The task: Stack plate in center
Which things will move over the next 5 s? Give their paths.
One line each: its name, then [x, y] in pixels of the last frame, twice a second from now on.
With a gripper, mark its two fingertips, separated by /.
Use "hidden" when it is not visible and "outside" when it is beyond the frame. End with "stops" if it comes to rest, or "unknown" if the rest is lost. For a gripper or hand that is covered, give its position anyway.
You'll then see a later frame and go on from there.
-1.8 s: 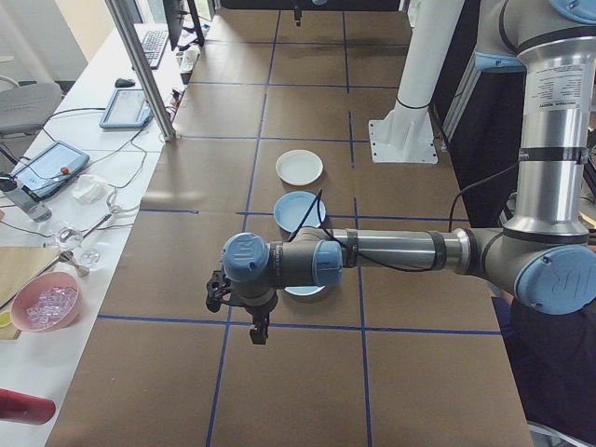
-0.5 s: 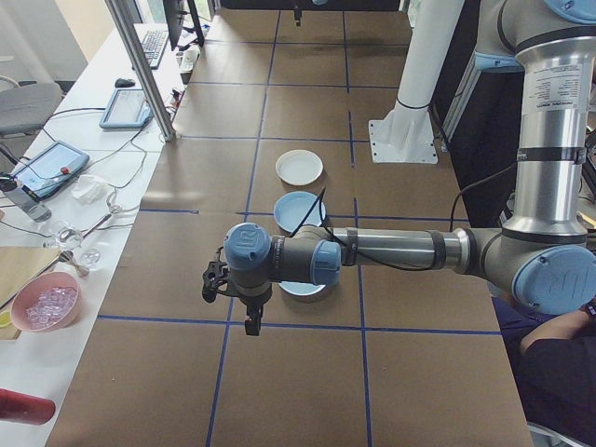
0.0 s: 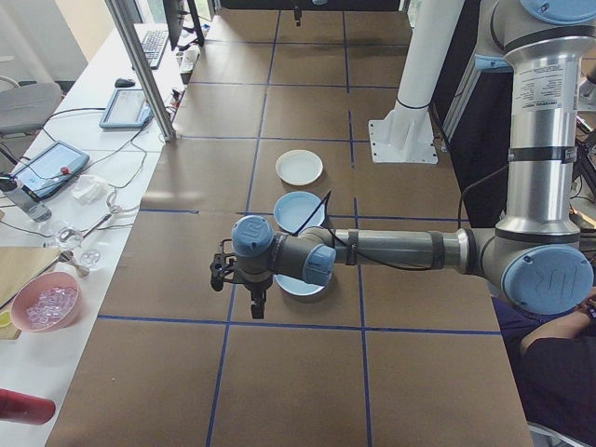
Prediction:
light blue plate: [304, 273] [304, 273] [304, 273] [304, 273] [304, 273] [304, 273] [304, 273] [306, 268] [309, 259] [313, 251] [308, 238]
left gripper: [258, 318]/[258, 310] [267, 306]/[267, 297] [282, 307]/[281, 299] [297, 310]/[295, 301] [308, 312]/[306, 303] [307, 310]/[306, 303] [307, 308]/[306, 302] [308, 303]/[307, 298] [312, 296]/[311, 290] [316, 288]/[315, 283] [312, 279]/[311, 273]

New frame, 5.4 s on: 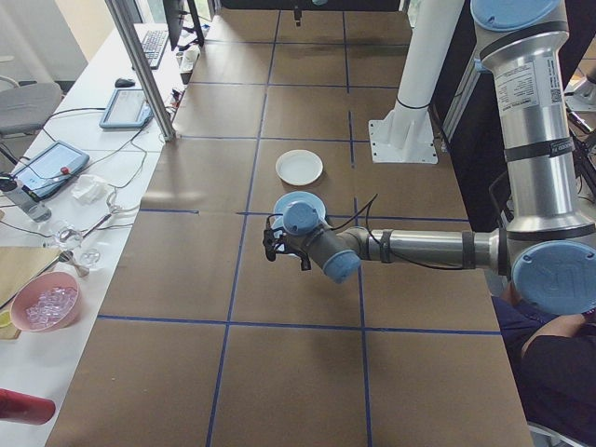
light blue plate: [299, 226] [299, 221] [300, 215] stops
left gripper: [305, 270]/[304, 264] [306, 257]/[305, 251] [306, 244]/[305, 238] [307, 230]/[306, 224] [308, 212]/[306, 206] [308, 199]/[306, 193] [308, 192]/[306, 186] [308, 185]/[306, 179] [309, 186]/[307, 181] [308, 185]/[307, 180] [306, 178]/[305, 174]

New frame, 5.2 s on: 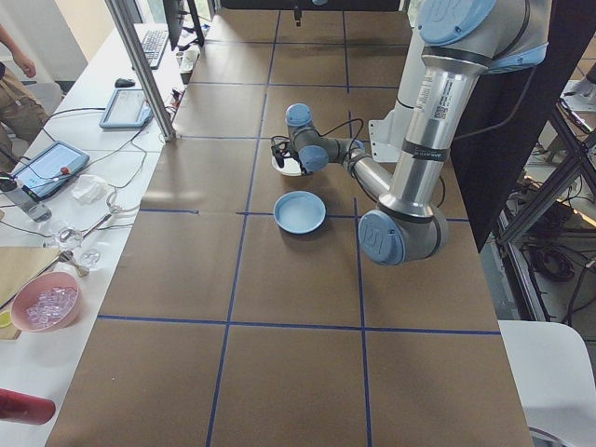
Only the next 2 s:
white plate: [295, 158] [298, 171] [299, 185] [299, 199] [299, 210]
left gripper: [305, 175]/[304, 171] [307, 191]/[305, 187] [308, 206]/[306, 201] [309, 220]/[307, 215] [309, 231]/[308, 225]

